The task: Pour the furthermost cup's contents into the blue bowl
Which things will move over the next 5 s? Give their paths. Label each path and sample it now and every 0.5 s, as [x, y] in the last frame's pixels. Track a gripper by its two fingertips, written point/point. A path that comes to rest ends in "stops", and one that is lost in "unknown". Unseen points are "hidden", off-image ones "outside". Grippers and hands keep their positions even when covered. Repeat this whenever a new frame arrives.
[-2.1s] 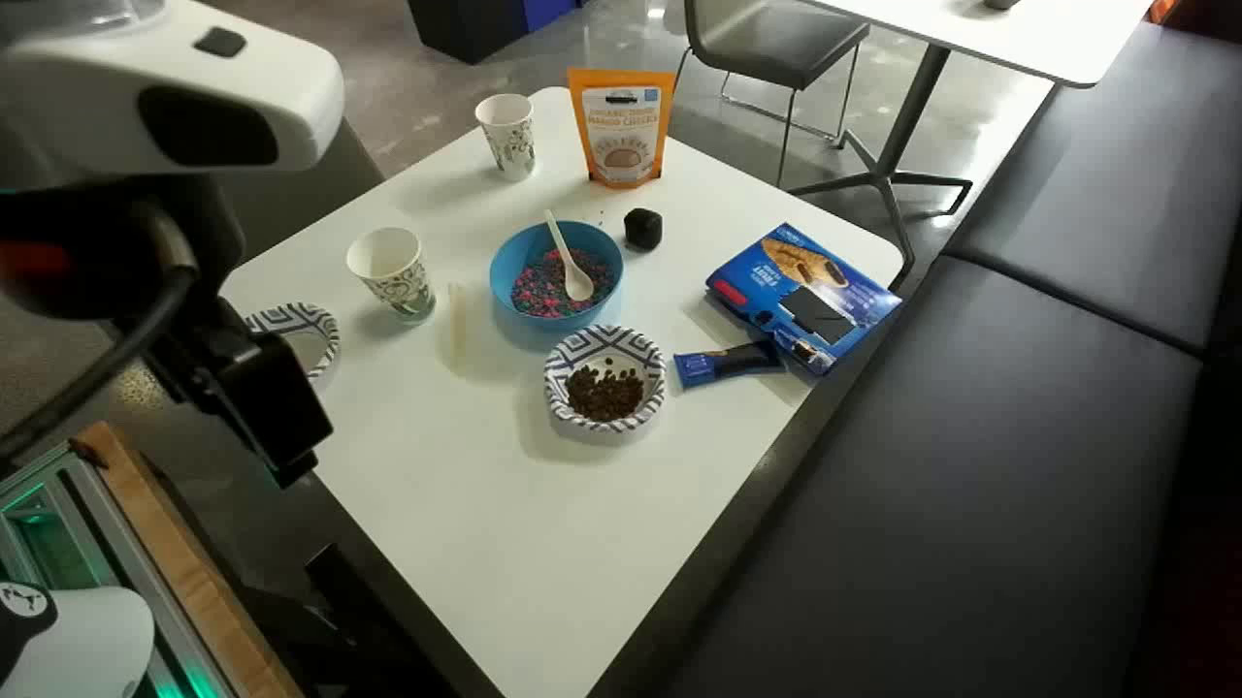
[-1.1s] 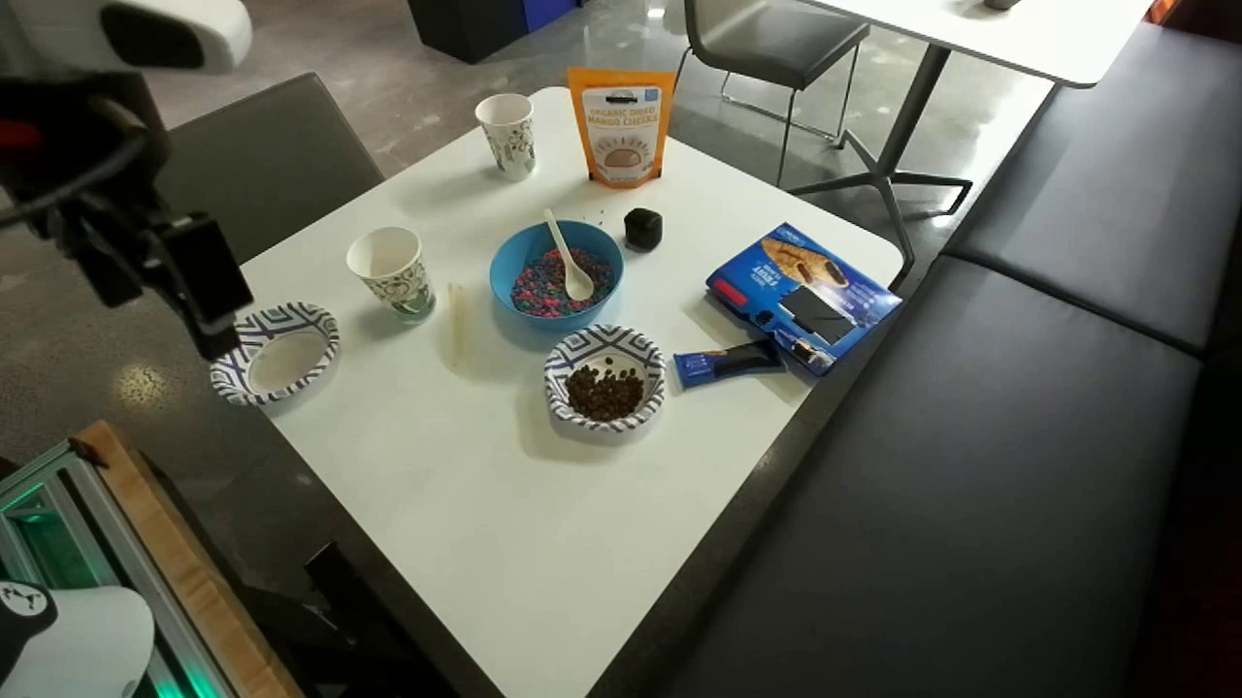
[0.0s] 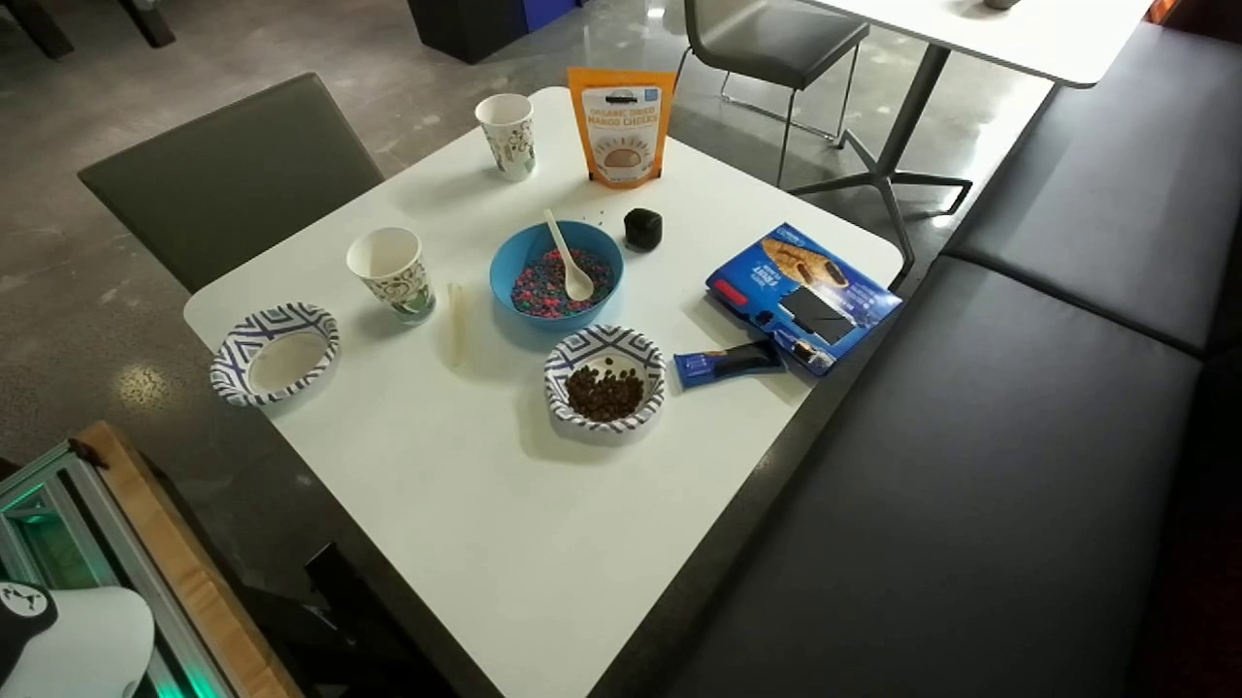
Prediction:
white patterned paper cup: [508, 136] [508, 136] [508, 136] [508, 136] [508, 136] [508, 136] [508, 136] [508, 136] [501, 131] [487, 116] [459, 118]
gripper: [165, 43]/[70, 53] [168, 44]/[73, 54] [254, 1]/[168, 7] [375, 2]/[303, 2] [441, 30]/[382, 20] [490, 63]/[441, 47] [508, 101]/[464, 85] [502, 129]/[466, 118] [485, 127]/[475, 124] [470, 88]/[468, 88] [442, 81]/[440, 80]

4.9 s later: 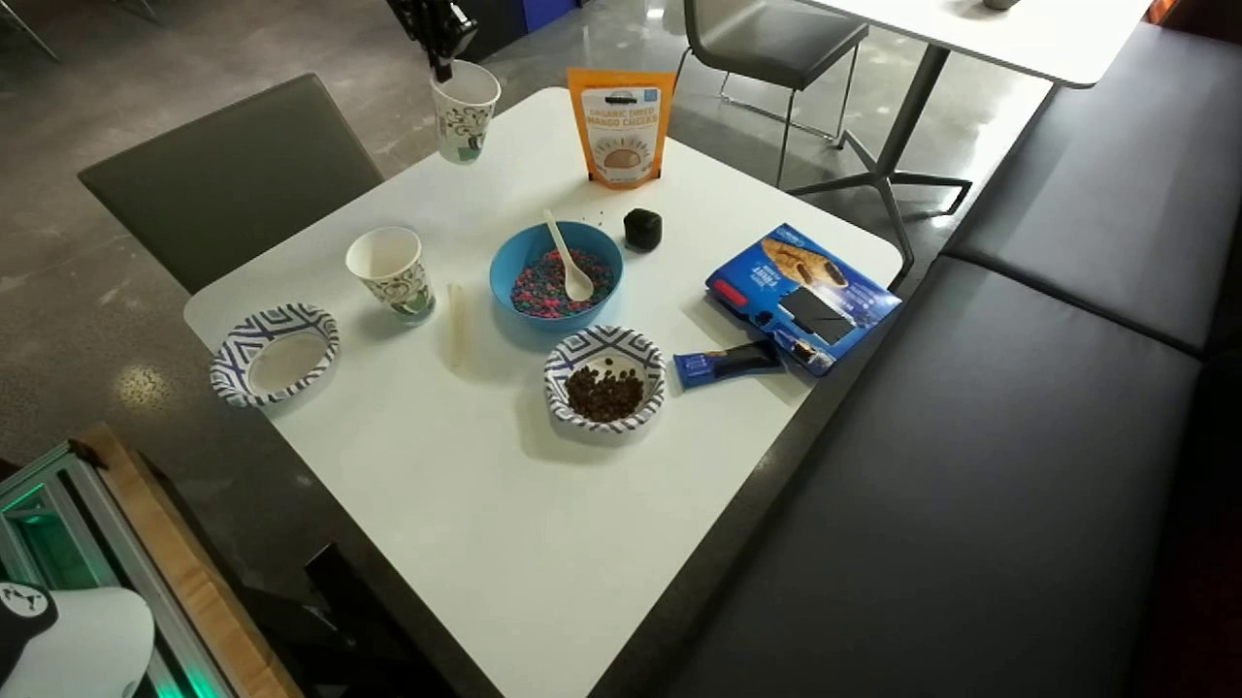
white patterned paper cup: [464, 110] [447, 137] [433, 153] [429, 153] [437, 153] [446, 152] [458, 151] [461, 167] [444, 165] [443, 153] [444, 144]
gripper: [447, 79]/[445, 78] [427, 103]/[425, 102] [417, 116]/[414, 114] [413, 115]/[410, 113] [419, 119]/[416, 117] [434, 125]/[431, 123] [457, 117]/[455, 114] [472, 134]/[470, 131] [465, 134]/[464, 130] [469, 126]/[468, 123] [474, 118]/[473, 115]

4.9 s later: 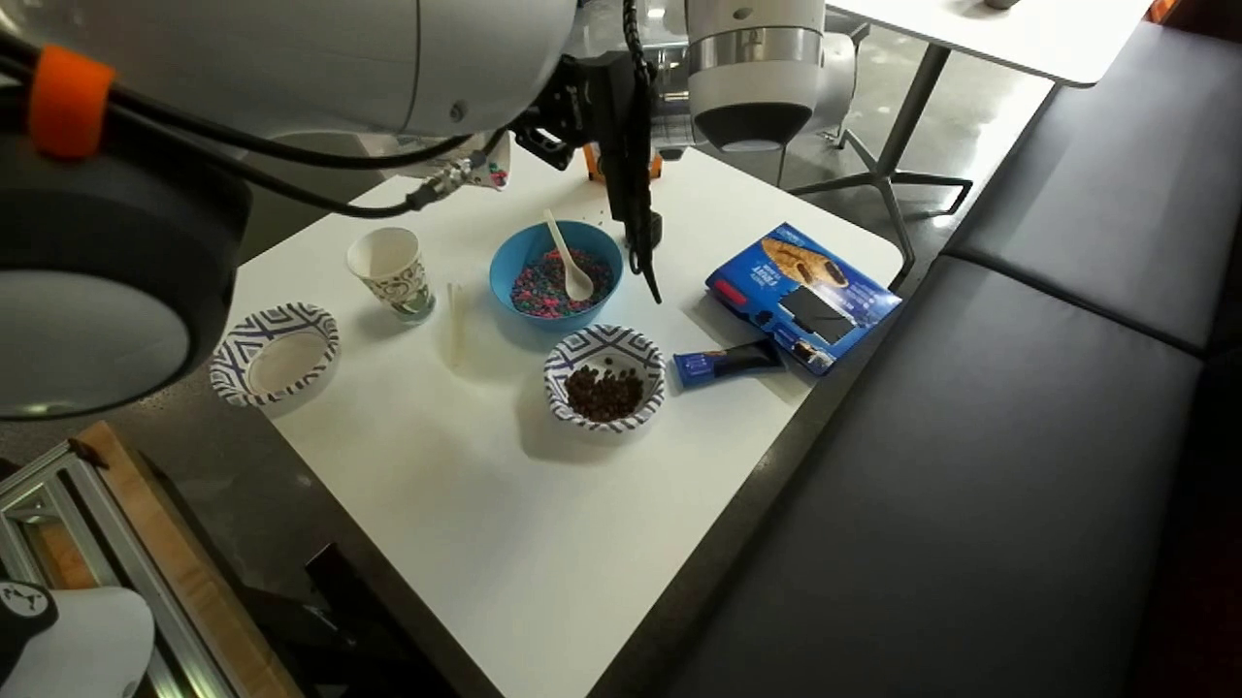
white patterned paper cup: [444, 144] hidden hidden hidden hidden [435, 39] hidden hidden [404, 23] [407, 60] [415, 110]
white plastic spoon: [569, 260] [569, 260] [572, 259] [579, 255] [585, 248] stops
gripper: [474, 120]/[473, 116] [483, 115]/[482, 112] [485, 100]/[485, 97] [492, 89]/[491, 85] [491, 65]/[490, 61] [486, 41]/[486, 37] [488, 43]/[488, 39] [447, 23]/[446, 19] outside [390, 22]/[387, 20] [386, 95]/[383, 94]

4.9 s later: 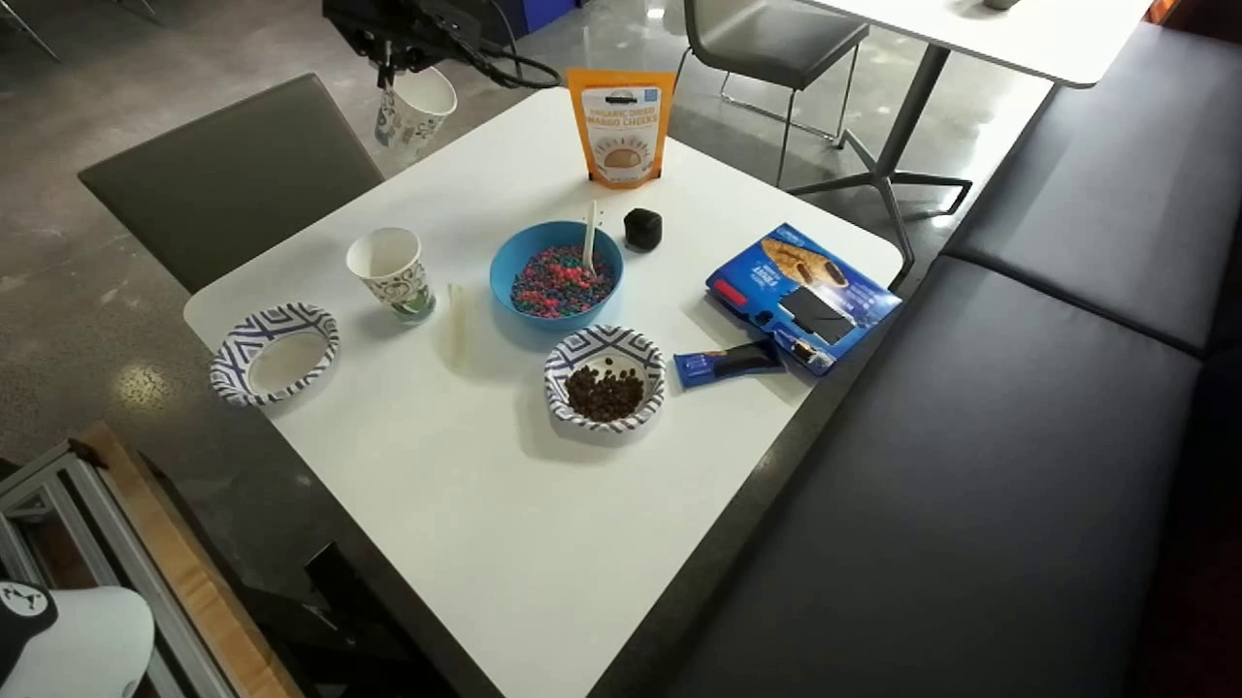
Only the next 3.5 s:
white patterned paper cup: [415, 110] [412, 103] [420, 92] [440, 98] [469, 116] [497, 134] [500, 146] [499, 149]
gripper: [388, 86]/[385, 85] [381, 83]/[378, 83] [379, 78]/[376, 78] [447, 73]/[444, 73] [485, 115]/[482, 116] [478, 126]/[476, 126] [485, 119]/[468, 129] [487, 58]/[430, 75]

